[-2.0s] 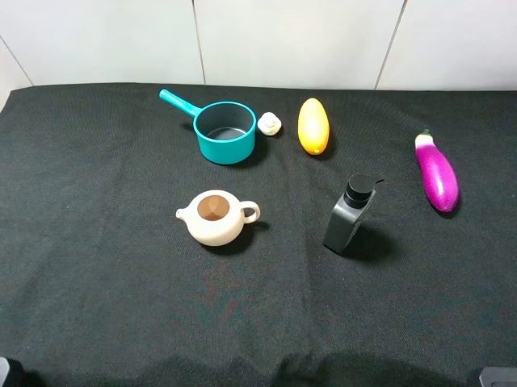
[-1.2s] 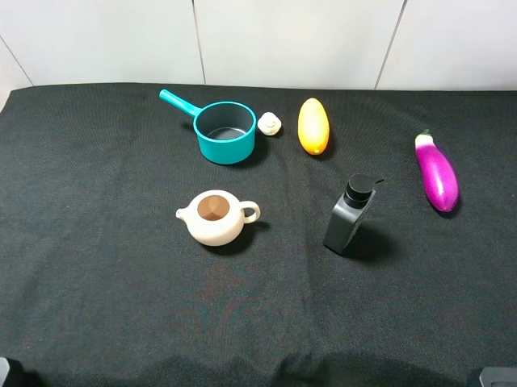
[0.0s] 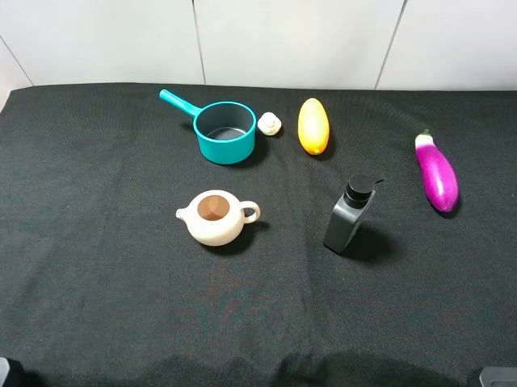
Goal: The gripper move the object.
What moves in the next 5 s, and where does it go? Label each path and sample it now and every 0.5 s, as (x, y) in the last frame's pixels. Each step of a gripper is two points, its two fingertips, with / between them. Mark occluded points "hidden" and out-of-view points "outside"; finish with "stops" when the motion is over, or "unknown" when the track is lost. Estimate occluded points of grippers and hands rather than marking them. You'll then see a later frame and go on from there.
black robot gripper: outside outside outside (478, 102)/(515, 110) (437, 113)/(509, 117) (423, 142)/(489, 144) (424, 155)/(486, 155) (415, 164)/(474, 164) (410, 171)/(468, 171) (408, 177)/(464, 177) (406, 181)/(461, 180)

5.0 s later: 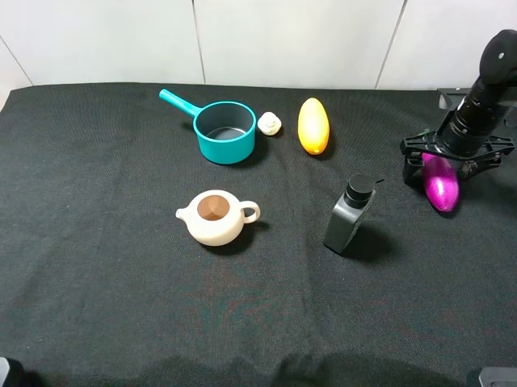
purple eggplant: (437, 173) (437, 173) (437, 173) (440, 168) (453, 138) (469, 99) (457, 82) (414, 82) (384, 85) (354, 87) (320, 103)
black robot gripper: (406, 181)/(460, 180) (408, 184)/(458, 182) (414, 184)/(453, 181) (419, 180)/(454, 176) (432, 150)/(468, 146) (446, 112)/(486, 106) (434, 94)/(474, 86) (393, 97)/(431, 84) (365, 101)/(399, 86) (336, 105)/(369, 89) (304, 124)/(335, 103)

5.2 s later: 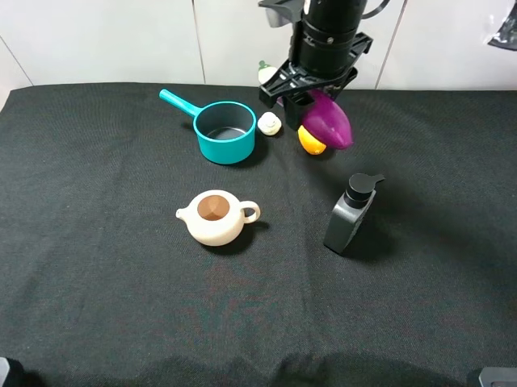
purple eggplant: (309, 108) (271, 126) (227, 155) (194, 181) (174, 203) (168, 234) (168, 249) (168, 264) (167, 265) (168, 266) (169, 270)
black robot gripper: (294, 130)/(324, 108) (258, 152)/(287, 125) (216, 184)/(243, 152) (186, 213)/(211, 177) (168, 237)/(193, 199) (162, 266)/(186, 230) (162, 279)/(184, 244) (161, 292)/(183, 257) (161, 293)/(182, 258) (161, 294)/(182, 260) (163, 298)/(183, 264)

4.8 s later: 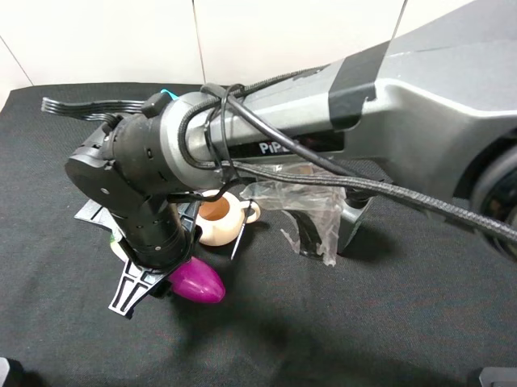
black robot gripper: (162, 297)/(183, 262) (163, 300)/(183, 265) (163, 301)/(183, 266) (163, 302)/(183, 267) (162, 304)/(185, 265) (155, 316)/(194, 255) (153, 319)/(196, 252) (144, 310)/(189, 240) (126, 280)/(177, 209) (117, 232)/(168, 167) (187, 168)/(240, 120)

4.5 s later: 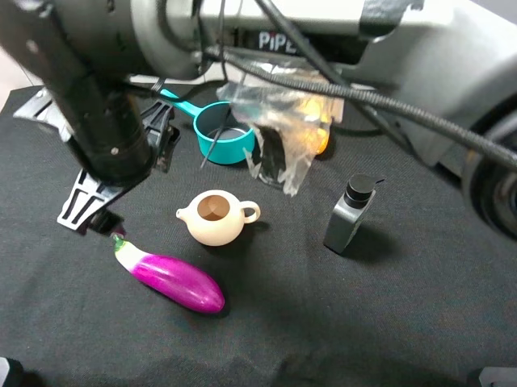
black robot gripper: (114, 235)/(166, 169) (184, 171)/(238, 122) (254, 107)/(310, 74) (324, 43)/(382, 26) outside outside outside outside outside outside outside

